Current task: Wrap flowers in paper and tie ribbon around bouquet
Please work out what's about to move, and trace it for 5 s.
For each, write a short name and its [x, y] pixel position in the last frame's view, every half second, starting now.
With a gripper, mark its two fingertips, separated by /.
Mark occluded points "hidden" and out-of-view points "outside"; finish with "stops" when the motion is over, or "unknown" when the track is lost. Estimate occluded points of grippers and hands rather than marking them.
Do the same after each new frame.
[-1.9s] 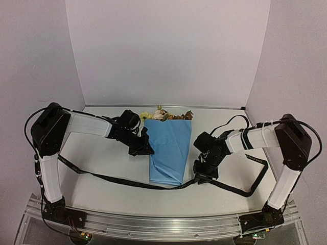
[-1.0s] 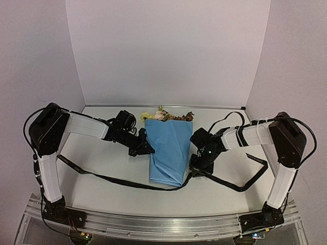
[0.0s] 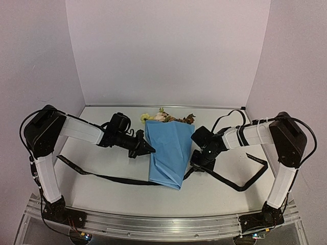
flower bouquet in blue paper: [169, 148] [171, 155] [172, 160] stops
black printed ribbon: [173, 183] [175, 177] [175, 173] [175, 173] [175, 173] [175, 172] [176, 171] stops
left gripper: [155, 150]/[155, 152] [157, 162]/[156, 164] [158, 171]/[157, 173] [153, 162]/[142, 170] [103, 173]/[94, 184] [103, 165]/[96, 174] [103, 158]/[97, 164] [103, 150]/[99, 154] [103, 146]/[100, 149] [104, 145]/[102, 148] [105, 143]/[103, 146]
right gripper: [192, 165]/[195, 170] [194, 155]/[196, 160] [195, 153]/[197, 159] [198, 154]/[205, 158] [208, 158]/[218, 163] [200, 160]/[209, 165] [191, 162]/[200, 166] [182, 164]/[191, 167] [192, 165]/[201, 170] [218, 166]/[227, 173] [243, 166]/[254, 177]

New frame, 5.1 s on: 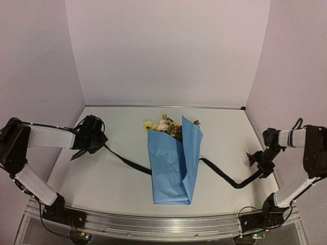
black printed ribbon: [177, 169] [175, 167] [173, 165] [174, 157] [177, 147] [178, 148] [177, 150] [173, 154] [173, 158] [173, 162] [174, 166]
left gripper: [106, 143]/[103, 146] [109, 140]/[107, 143] [112, 137]/[110, 140] [124, 125]/[123, 128] [154, 116]/[153, 122] [165, 128]/[163, 132] [173, 139]/[170, 143] [169, 147]/[167, 150] [166, 148]/[164, 152] [164, 150]/[162, 153] [166, 161]/[164, 164]
right gripper: [250, 166]/[261, 178] [223, 155]/[231, 163] [196, 145]/[201, 149] [176, 141]/[179, 143] [170, 141]/[173, 143] [171, 143]/[175, 145] [172, 143]/[175, 145] [186, 145]/[189, 147] [183, 159]/[186, 162] [174, 176]/[178, 178] [176, 171]/[179, 173]

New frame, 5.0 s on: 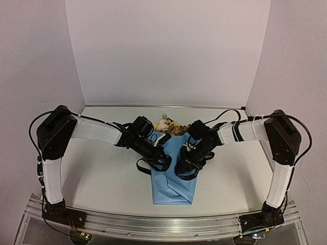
black printed ribbon: [174, 166] [171, 170] [171, 169] [172, 168] [181, 157] [184, 161] stops
left gripper: [167, 161]/[164, 164] [166, 163]/[163, 166] [167, 163]/[165, 166] [168, 163]/[166, 166] [185, 137]/[182, 140] [190, 157]/[188, 159] [184, 149]/[178, 153] [178, 142]/[169, 147] [177, 141]/[169, 145] [180, 146]/[174, 149] [176, 149]/[171, 150]
right gripper: [176, 170]/[179, 173] [191, 175]/[195, 177] [188, 173]/[192, 175] [180, 170]/[184, 172] [178, 151]/[181, 153] [181, 146]/[184, 149] [183, 145]/[188, 149] [185, 143]/[193, 149] [189, 149]/[198, 154] [190, 152]/[197, 156] [189, 152]/[194, 157]

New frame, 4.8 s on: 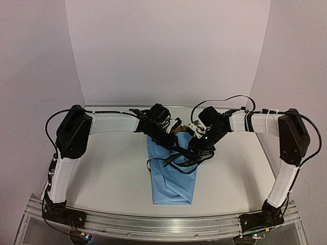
black printed ribbon: [185, 160] [184, 160] [181, 159] [173, 157] [166, 155] [162, 155] stops
left gripper: [179, 148]/[173, 150] [173, 150]/[169, 152] [160, 150]/[158, 152] [141, 148]/[139, 152] [121, 146]/[120, 152] [145, 130]/[141, 136] [170, 137]/[161, 143] [179, 138]/[171, 145] [185, 138]/[178, 144] [187, 139]/[181, 144] [185, 141]/[182, 144]
right gripper: [188, 152]/[194, 157] [190, 153]/[194, 157] [191, 150]/[194, 153] [191, 142]/[194, 145] [191, 134]/[194, 136] [182, 123]/[185, 126] [181, 126]/[184, 129] [186, 131]/[190, 135] [191, 134]/[197, 141] [192, 141]/[197, 147] [190, 148]/[194, 152]

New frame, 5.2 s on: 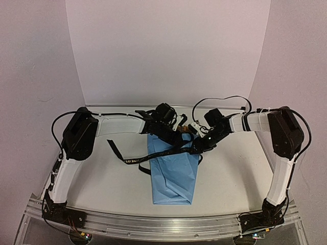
black printed ribbon: [160, 154] [160, 154] [160, 154] [160, 160] [160, 160] [160, 160] [160, 159] [160, 159] [159, 159] [158, 159] [157, 161]
left gripper: [185, 142]/[182, 144] [183, 141]/[180, 143] [183, 144]/[180, 147] [175, 154]/[172, 156] [176, 148]/[173, 150] [176, 143]/[174, 145] [177, 137]/[174, 140] [180, 141]/[177, 144] [183, 145]/[179, 148] [183, 152]/[179, 155] [181, 155]/[176, 157]
right gripper: [190, 150]/[193, 154] [195, 152]/[198, 155] [193, 148]/[197, 153] [191, 141]/[194, 144] [191, 142]/[194, 145] [190, 142]/[193, 145] [190, 143]/[193, 146] [189, 140]/[192, 144] [188, 138]/[191, 141] [187, 138]/[190, 141] [184, 137]/[187, 141]

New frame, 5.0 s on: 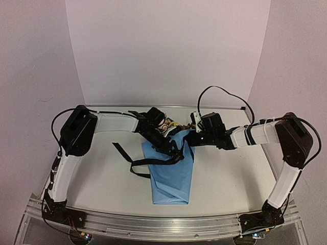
left gripper: [181, 155]/[176, 157] [179, 143]/[175, 145] [186, 151]/[182, 154] [184, 152]/[180, 155] [184, 152]/[179, 156] [181, 153]/[177, 156] [179, 151]/[175, 155] [176, 149]/[173, 152] [174, 147]/[171, 149] [173, 143]/[171, 145] [174, 140]/[171, 143]
right gripper: [184, 137]/[187, 141] [182, 137]/[185, 140] [180, 134]/[183, 138] [179, 134]/[182, 137] [180, 133]/[183, 137] [180, 133]/[183, 137] [181, 136]/[184, 139] [183, 139]/[186, 142] [185, 141]/[187, 145] [180, 145]/[182, 151] [176, 148]/[178, 156]

